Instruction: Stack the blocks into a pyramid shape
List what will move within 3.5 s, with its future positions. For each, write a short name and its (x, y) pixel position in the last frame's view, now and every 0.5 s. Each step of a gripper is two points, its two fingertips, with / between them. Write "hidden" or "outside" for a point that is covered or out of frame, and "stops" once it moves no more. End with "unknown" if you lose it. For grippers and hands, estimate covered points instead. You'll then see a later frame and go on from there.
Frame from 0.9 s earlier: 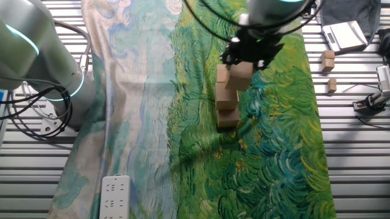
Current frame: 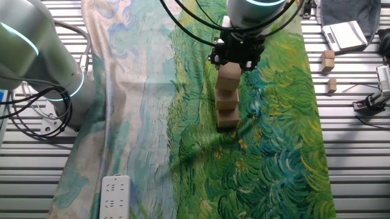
gripper: (220, 67)/(240, 71) (221, 68)/(241, 71) (219, 69)/(238, 72) (219, 70)/(239, 73) (217, 66)/(245, 71) (229, 55)/(258, 61) (253, 57)/(270, 61) (283, 77)/(285, 77)

